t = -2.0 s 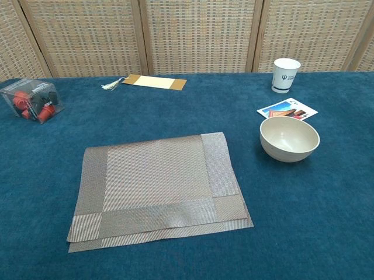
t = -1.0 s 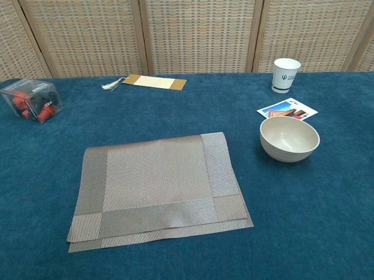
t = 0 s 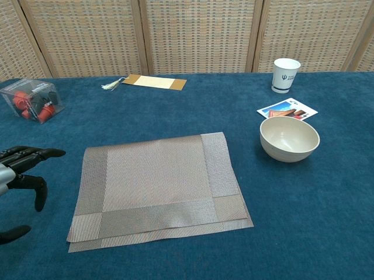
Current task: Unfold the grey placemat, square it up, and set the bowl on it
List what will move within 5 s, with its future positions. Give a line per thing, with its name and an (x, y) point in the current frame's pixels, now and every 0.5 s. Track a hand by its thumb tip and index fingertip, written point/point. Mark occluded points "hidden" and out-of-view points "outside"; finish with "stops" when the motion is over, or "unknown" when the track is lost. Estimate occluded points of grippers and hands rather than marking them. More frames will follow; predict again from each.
grey woven placemat: (159, 190) (159, 190) (159, 190) (160, 189) (160, 188) (159, 186) (158, 174) (158, 151) (159, 168) stops
left hand: (30, 228)/(39, 211) (54, 239)/(63, 224) (70, 240)/(74, 231) (72, 239)/(71, 236) (70, 226)/(70, 225) (81, 169)/(80, 167) (93, 107)/(92, 104) (95, 66)/(95, 62) (81, 79)/(87, 33) (5, 110)/(16, 52) outside

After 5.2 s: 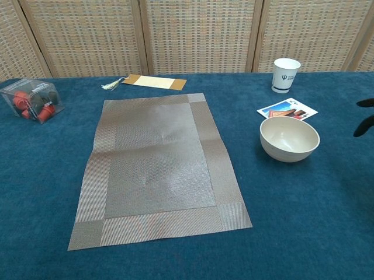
cream bowl: (289, 139) (289, 139) (289, 138) (286, 132) (285, 116) (317, 90) (351, 86) (349, 104) (351, 111) stops
right hand: (373, 185)/(355, 136) (340, 178)/(320, 140) (312, 166)/(302, 142) (300, 150)/(298, 140) (302, 133)/(300, 122) (329, 108)/(329, 96) (362, 104)/(366, 94) (368, 118)/(367, 101) (352, 137)/(339, 96) (310, 162)/(285, 98) (267, 197)/(233, 129)

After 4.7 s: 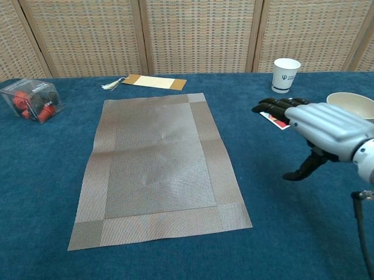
grey woven placemat: (159, 168) (159, 168) (159, 168) (159, 168) (159, 168) (159, 168) (157, 164) (156, 163) (157, 167) (175, 172) (207, 169)
right hand: (283, 177)/(252, 110) (255, 210)/(220, 141) (262, 226)/(224, 156) (259, 230)/(224, 162) (242, 235)/(210, 165) (231, 231)/(206, 163) (227, 210)/(204, 162) (219, 206)/(206, 181) (213, 202)/(212, 192) (247, 197)/(244, 188) (293, 169)/(287, 160)

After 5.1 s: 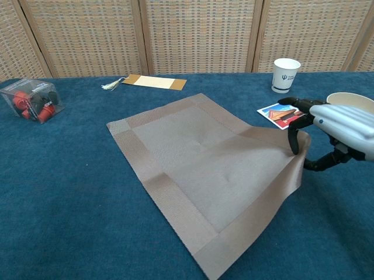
grey woven placemat: (214, 168) (244, 153) (273, 148) (275, 159) (275, 159) (275, 159) (275, 159) (275, 159) (275, 159) (278, 159) (278, 159)
left hand: outside outside outside outside (0, 139)/(11, 82) (47, 134)/(70, 86) (103, 133)/(126, 93) (138, 142)/(162, 103) (156, 144)/(177, 108) (163, 136)/(179, 113) (166, 132)/(172, 127)
right hand: (302, 162)/(296, 153) (340, 127)/(327, 118) (368, 107)/(354, 101) outside outside outside outside outside outside outside outside

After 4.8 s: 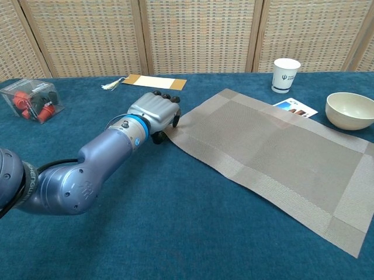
grey woven placemat: (279, 159) (278, 159) (273, 162) (240, 175) (221, 187) (217, 195) (212, 199) stops
left hand: (166, 134)/(174, 127) (165, 129)/(168, 127) (157, 139)/(159, 137) (118, 170)/(121, 168) (95, 206)/(99, 204) (86, 234)/(91, 232) (52, 244)/(100, 171) outside outside outside outside
right hand: outside outside outside outside outside outside outside outside (373, 114)/(369, 70) outside (373, 134)/(366, 107)

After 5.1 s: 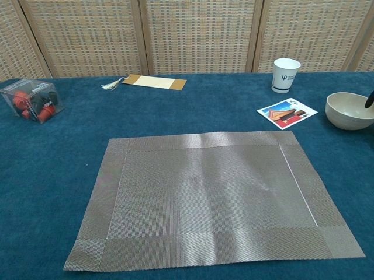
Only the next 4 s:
cream bowl: (351, 111) (351, 110) (351, 108) (343, 104) (327, 104) (280, 139) (244, 167) (233, 173) (231, 174)
right hand: (373, 134)/(366, 107) (354, 128)/(352, 114) (351, 127)/(356, 116) (343, 124)/(349, 113) (328, 126)/(333, 115) (287, 166)/(291, 155) (253, 197)/(257, 186) (268, 193)/(254, 160) (336, 163)/(319, 113)

